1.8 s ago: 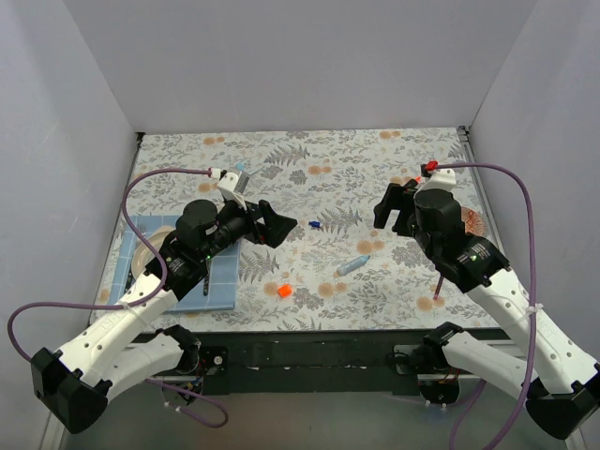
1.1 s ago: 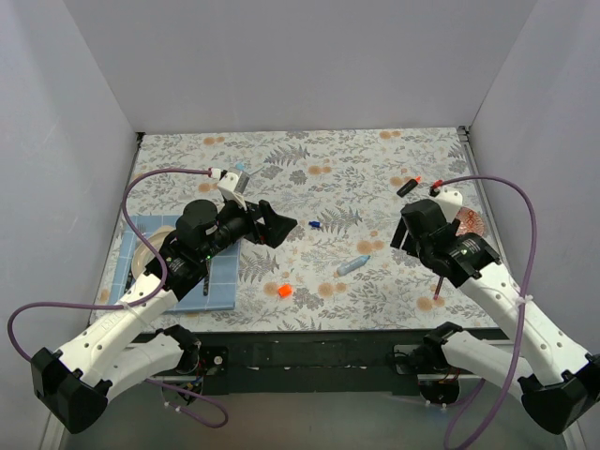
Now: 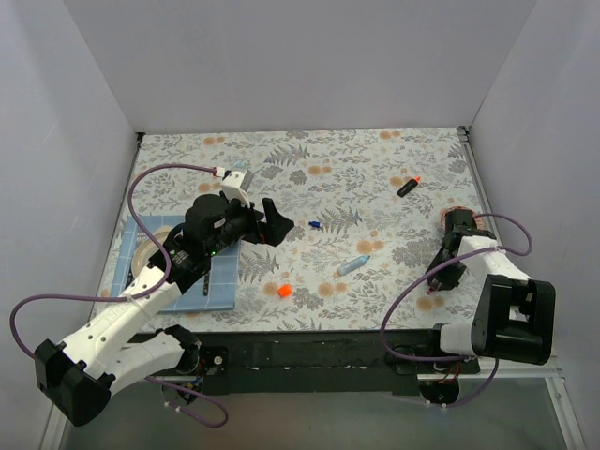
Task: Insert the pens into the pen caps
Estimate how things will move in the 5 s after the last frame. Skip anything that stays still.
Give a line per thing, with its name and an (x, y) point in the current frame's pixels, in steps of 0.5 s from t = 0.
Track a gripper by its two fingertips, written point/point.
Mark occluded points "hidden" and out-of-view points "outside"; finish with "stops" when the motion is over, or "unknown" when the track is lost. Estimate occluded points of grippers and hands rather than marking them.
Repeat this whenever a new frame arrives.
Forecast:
thin red pen: (437, 278) (426, 263) (386, 248) (341, 248) (332, 251) (330, 249) (330, 250) (339, 249) (353, 246) (360, 245) (362, 243)
robot's left gripper: (263, 214)/(293, 221) (263, 213)/(293, 220) (285, 217)/(309, 219) (312, 225)/(326, 224) (329, 227)/(335, 227) (331, 236)/(332, 236) (331, 236)/(332, 236) (300, 205)/(322, 197) (175, 171)/(179, 141) (175, 192)/(176, 179) (181, 202)/(182, 191)
robot's right gripper: (431, 283)/(439, 288) (432, 280)/(432, 280) (384, 247)/(384, 247) (336, 257)/(336, 257) (330, 255)/(330, 255) (326, 267)/(330, 264) (325, 268)/(325, 268) (335, 265)/(335, 265) (348, 269)/(348, 269) (355, 265)/(355, 265) (356, 263)/(356, 263)

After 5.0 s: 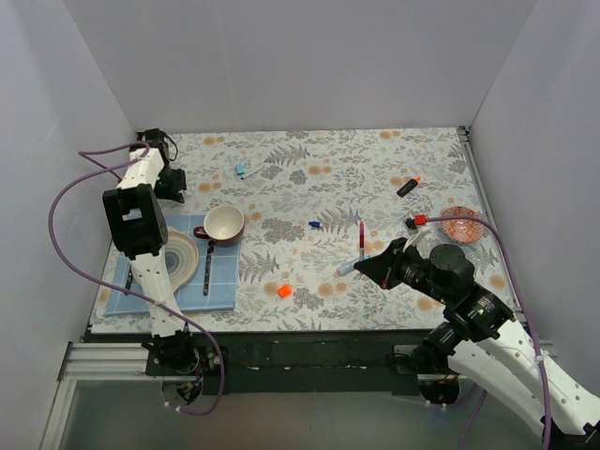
thin red pen: (362, 243) (365, 243) (364, 244) (351, 252) (335, 266) (331, 268) (335, 271) stops
clear pen cap: hidden hidden hidden hidden (317, 227) (325, 232) (330, 232) (330, 231) (330, 231) (331, 238) (331, 239)
robot's left gripper: (181, 202)/(182, 191) (183, 207)/(184, 198) (183, 205)/(184, 202) (200, 164)/(202, 161) (301, 219)/(303, 218) (332, 239)/(334, 239) (332, 236)/(333, 237) (332, 233)/(334, 233) (332, 235)/(334, 235) (331, 243)/(333, 243) (331, 243)/(333, 243)
robot's right gripper: (356, 263)/(356, 263) (358, 262)/(358, 262) (358, 263)/(358, 263) (350, 270)/(350, 270) (332, 286)/(332, 286) (329, 290)/(329, 290) (332, 293)/(332, 293) stops

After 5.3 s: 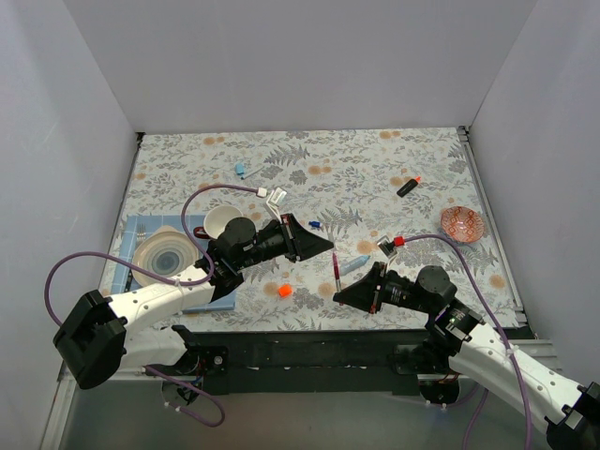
clear pen cap: (331, 239) (330, 241) (329, 244) (332, 247) (336, 248) (341, 244) (343, 242) hidden hidden hidden hidden
robot's left gripper: (331, 242)/(332, 243) (330, 243)/(331, 243) (329, 248)/(330, 249) (331, 251)/(332, 252) (336, 254)/(337, 255) (337, 267)/(341, 269) (336, 256)/(344, 263) (345, 237)/(352, 242) (350, 235)/(352, 236) (350, 237)/(352, 238) (349, 239)/(351, 240)

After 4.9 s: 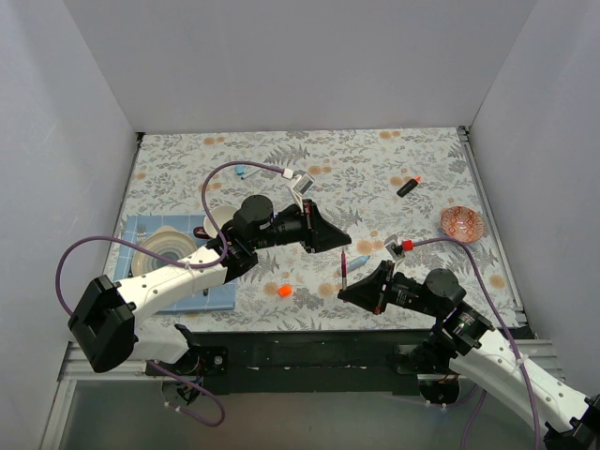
thin red pen: (344, 270) (343, 270) (342, 266) (341, 259) (345, 254) (349, 251) (352, 253) (349, 274) (303, 249) (292, 248) (290, 247)
robot's left gripper: (349, 238)/(351, 239) (347, 243)/(349, 245) (346, 247)/(347, 249) (345, 240)/(346, 241) (347, 231)/(348, 232) (352, 229)/(354, 230) (357, 231)/(359, 232) (351, 241)/(354, 242) (292, 212)/(296, 210) (280, 226)/(290, 222) (275, 217)/(295, 213)
robot's right gripper: (339, 292)/(339, 292) (339, 292)/(339, 292) (338, 292)/(338, 292) (340, 279)/(340, 279) (343, 267)/(343, 267) (348, 262)/(348, 262) (350, 262)/(350, 262) (349, 251)/(360, 243) (357, 267)/(373, 254) (355, 270)/(372, 257) (351, 274)/(369, 261)

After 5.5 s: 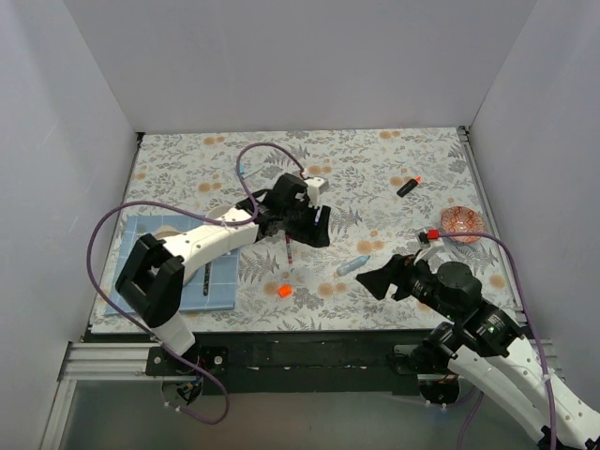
light blue highlighter: (352, 265) (352, 265) hidden hidden hidden hidden (346, 246) (346, 244) (348, 242) (349, 242) (360, 252)
robot's left gripper: (312, 236)/(328, 242) (343, 249)/(357, 260) (354, 252)/(366, 264) (354, 255)/(362, 263) (351, 256)/(357, 263) (347, 263)/(353, 267) (344, 236)/(352, 237) (343, 239)/(351, 238) (345, 239)/(352, 237) (346, 240)/(353, 238) (319, 214)/(347, 206)
robot's right gripper: (358, 275)/(377, 271) (385, 267)/(402, 262) (404, 262)/(421, 258) (404, 262)/(421, 258) (403, 263)/(419, 259) (385, 267)/(402, 264) (356, 275)/(371, 275) (344, 260)/(358, 261) (341, 251)/(351, 253) (343, 251)/(344, 251) (355, 262)/(356, 263)

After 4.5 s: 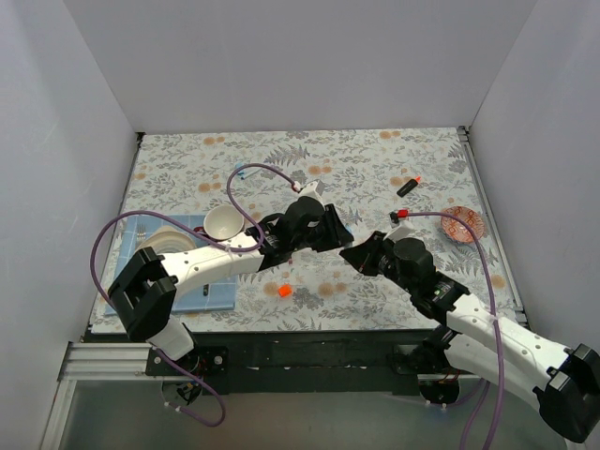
light blue highlighter: (349, 242) (361, 252) (372, 248) (375, 245) (374, 242) (375, 239) (377, 238) stops
robot's left gripper: (345, 240)/(354, 238) (312, 209)/(340, 201) (235, 160)/(259, 151) (222, 173)/(244, 165) (228, 175)/(248, 168) (230, 174)/(247, 169) (231, 172)/(249, 168) (230, 172)/(249, 166) (229, 172)/(246, 165) (224, 174)/(238, 169) (225, 171)/(235, 169)
robot's right gripper: (343, 251)/(344, 252) (356, 264)/(357, 264) (367, 262)/(368, 261) (369, 261)/(370, 260) (367, 254)/(368, 253) (371, 252)/(373, 251) stops

